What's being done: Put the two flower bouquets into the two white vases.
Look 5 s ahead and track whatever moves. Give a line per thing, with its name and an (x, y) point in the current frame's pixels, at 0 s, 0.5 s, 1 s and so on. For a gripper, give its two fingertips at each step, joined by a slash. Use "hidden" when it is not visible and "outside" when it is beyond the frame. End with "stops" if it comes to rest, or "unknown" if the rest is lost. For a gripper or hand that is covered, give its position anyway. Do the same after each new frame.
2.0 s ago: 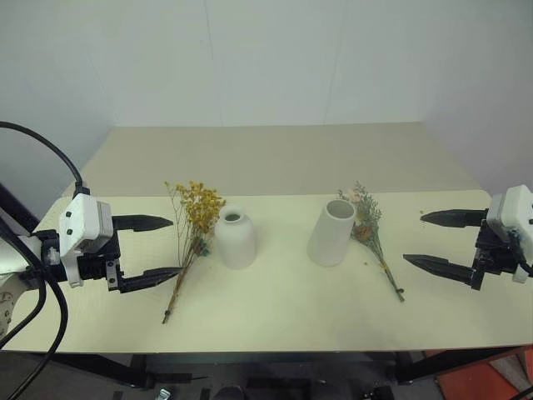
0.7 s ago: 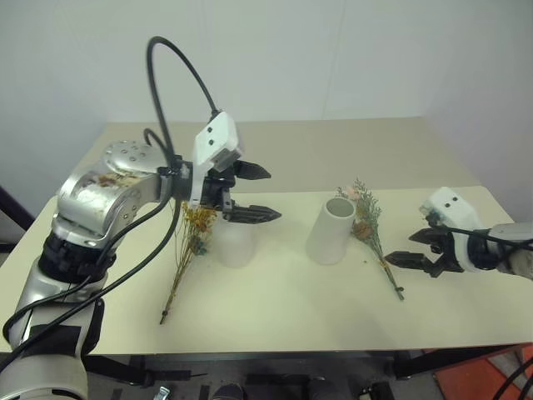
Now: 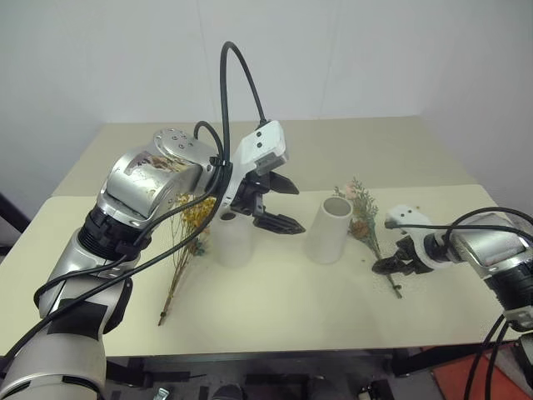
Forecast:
green mixed flower bouquet: (369, 231) (362, 230) (421, 93) (397, 93) (357, 123) (321, 175) stops
left gripper: (300, 193)/(306, 230) (298, 191)/(304, 229) (296, 190)/(300, 228) (295, 193)/(298, 231) (294, 194)/(298, 232) (290, 192)/(293, 230) (262, 188)/(269, 224) (194, 206)/(217, 233) (153, 232)/(177, 255) (161, 246)/(176, 266) (164, 251)/(175, 266)
right gripper: (391, 253)/(372, 268) (383, 254)/(380, 259) (396, 157)/(393, 160) (369, 152)/(366, 156) (340, 172)/(335, 176) (347, 181)/(318, 197) (357, 196)/(337, 220) (319, 204)/(311, 227) (302, 214)/(296, 239) stops

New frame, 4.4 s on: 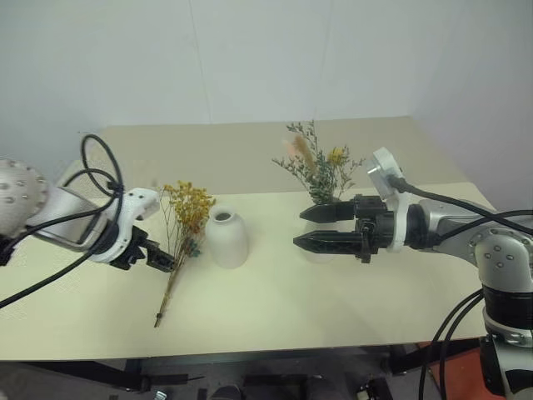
yellow flower bouquet: (190, 237) (186, 234) (183, 232) (173, 186) (158, 67) (164, 60) (170, 78) (171, 81) (175, 106) (180, 119) (185, 128)
left gripper: (160, 245)/(176, 267) (163, 250)/(175, 266) (167, 255)/(174, 265) (164, 226)/(169, 231) (198, 142)/(201, 145) (221, 133)/(226, 137) (225, 154)/(229, 158) (224, 158)/(228, 162) (219, 179)/(223, 182) (220, 187)/(224, 190) (223, 191)/(227, 194)

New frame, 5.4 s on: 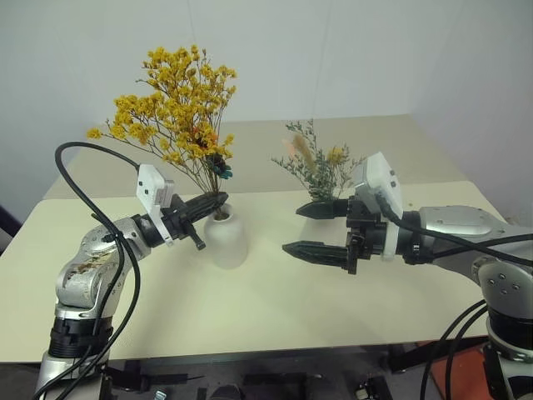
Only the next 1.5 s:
yellow flower bouquet: (188, 133) (221, 163) (220, 172) (222, 173)
left gripper: (224, 193)/(228, 196) (214, 187)/(237, 208) (193, 200)/(217, 225) (200, 219)/(211, 263)
right gripper: (296, 212)/(281, 247) (295, 212)/(281, 248) (294, 213)/(281, 248) (315, 219)/(302, 253)

